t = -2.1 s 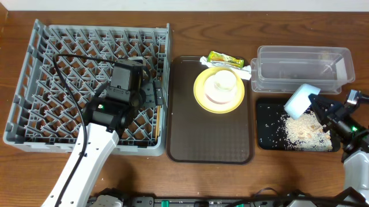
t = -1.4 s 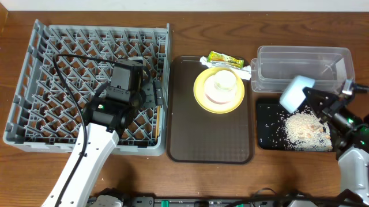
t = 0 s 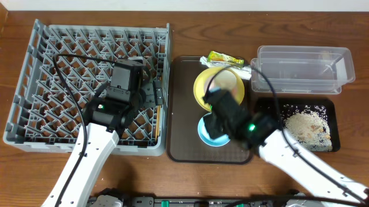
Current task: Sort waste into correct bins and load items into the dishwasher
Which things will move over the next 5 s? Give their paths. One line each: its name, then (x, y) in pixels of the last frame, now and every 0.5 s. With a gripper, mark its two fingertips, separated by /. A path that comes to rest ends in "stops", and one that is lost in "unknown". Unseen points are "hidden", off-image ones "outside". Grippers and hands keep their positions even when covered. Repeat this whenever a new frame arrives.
white cup: (224, 83) hidden hidden hidden (249, 56) (211, 62) (198, 63) (195, 65) (193, 68) (185, 72) (152, 76)
robot's left gripper: (133, 87)/(160, 86) (133, 87)/(160, 86) (133, 87)/(160, 86) (133, 86)/(160, 85) (182, 62)/(197, 72) (191, 72)/(200, 85) (188, 65)/(198, 79) (191, 65)/(196, 82) (192, 69)/(195, 83) (179, 64)/(182, 78) (126, 68)/(133, 64)
robot's right gripper: (205, 120)/(216, 116) (210, 89)/(222, 81) (216, 85)/(216, 85) (247, 56)/(247, 56) (251, 65)/(251, 65) (216, 74)/(216, 74) (209, 73)/(209, 73) (207, 78)/(207, 78) (208, 81)/(205, 75) (219, 80)/(213, 58) (272, 51)/(273, 33)

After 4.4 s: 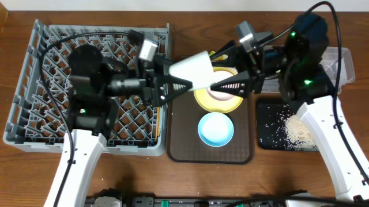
white cup: (192, 71) (159, 75) (126, 79) (124, 87) (123, 101) (123, 107) (125, 109) (127, 109) (130, 109) stops
robot's left gripper: (187, 68)/(190, 83) (134, 61)/(139, 61) (111, 87)/(126, 79) (113, 89)/(131, 81) (112, 106)/(131, 99) (114, 110)/(132, 103) (113, 111)/(133, 103) (114, 110)/(132, 103) (127, 104)/(130, 104) (127, 105)/(129, 105) (125, 97)/(127, 96)
robot's right gripper: (212, 86)/(205, 64) (264, 52)/(263, 36) (281, 47)/(284, 26) (281, 43)/(286, 23) stops

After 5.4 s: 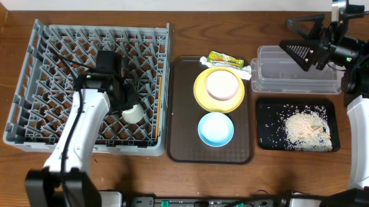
light blue bowl: (216, 129) (216, 129) (216, 129) hidden hidden hidden (215, 127) (211, 119) (192, 103) (170, 86) (150, 70)
robot's left gripper: (125, 102)/(128, 101) (174, 98)/(189, 101) (225, 130)/(235, 135) (226, 131)/(236, 137) (230, 137)/(238, 142) (228, 139)/(234, 143) (227, 140)/(230, 142) (226, 133)/(226, 134) (169, 58)/(170, 58) (147, 55)/(147, 55) (142, 58)/(142, 57)

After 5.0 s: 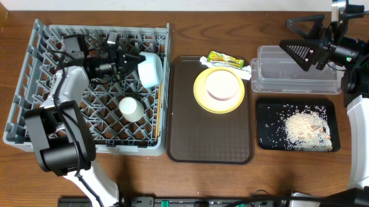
light blue bowl: (150, 70) (146, 69) (142, 68) (140, 67) (135, 71) (132, 73) stops
pink bowl: (221, 86) (221, 86) (221, 86) (221, 86) (221, 86) (221, 86) (221, 86) (221, 86) (221, 86) (219, 86) (201, 65)
robot's left gripper: (144, 58)/(143, 57) (127, 60)/(127, 54) (116, 73)/(118, 63) (126, 56)/(127, 56) (136, 62)/(137, 61) (134, 59)/(135, 58) (190, 71)/(202, 74) (223, 85)/(233, 90) (232, 94)/(240, 98) (231, 93)/(232, 93) (233, 69)/(234, 70)

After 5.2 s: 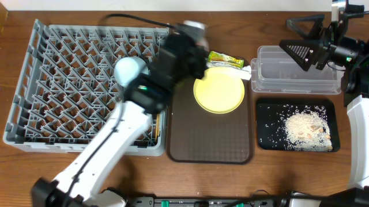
pink bowl: (191, 51) (147, 64) (103, 77) (103, 93) (102, 102) (100, 106) (92, 110) (85, 112) hidden hidden (92, 117)
robot's left gripper: (203, 46)/(204, 47) (108, 31)/(108, 31) (90, 62)/(90, 61) (92, 85)/(92, 84) (90, 91)/(89, 91) (90, 93)/(89, 93) (79, 103)/(78, 99) (61, 113)/(55, 99) (81, 98)/(81, 97) (140, 87)/(141, 87) (162, 78)/(167, 77)

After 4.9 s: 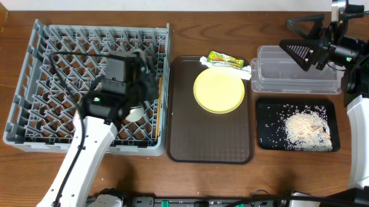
yellow plate: (219, 90) (219, 90) (219, 90) (211, 83) (191, 67) (163, 63) (152, 79) (154, 86) (158, 77) (160, 72) (160, 72)
robot's left gripper: (150, 82)/(155, 81) (221, 82)/(230, 84) (239, 96)/(250, 102) (240, 101)/(241, 101) (234, 78)/(235, 78) (157, 41)/(157, 40) (148, 63)/(148, 62) (140, 71)/(141, 69) (118, 70)/(123, 60) (97, 63)/(110, 55) (96, 63)/(110, 55)
robot's right gripper: (281, 42)/(286, 23) (281, 42)/(286, 23) (281, 42)/(286, 23) (281, 43)/(286, 23) (281, 43)/(286, 23) (281, 43)/(286, 23) (281, 42)/(286, 23) (281, 42)/(286, 23) (281, 42)/(286, 23) (278, 41)/(283, 23) (213, 30)/(239, 21)

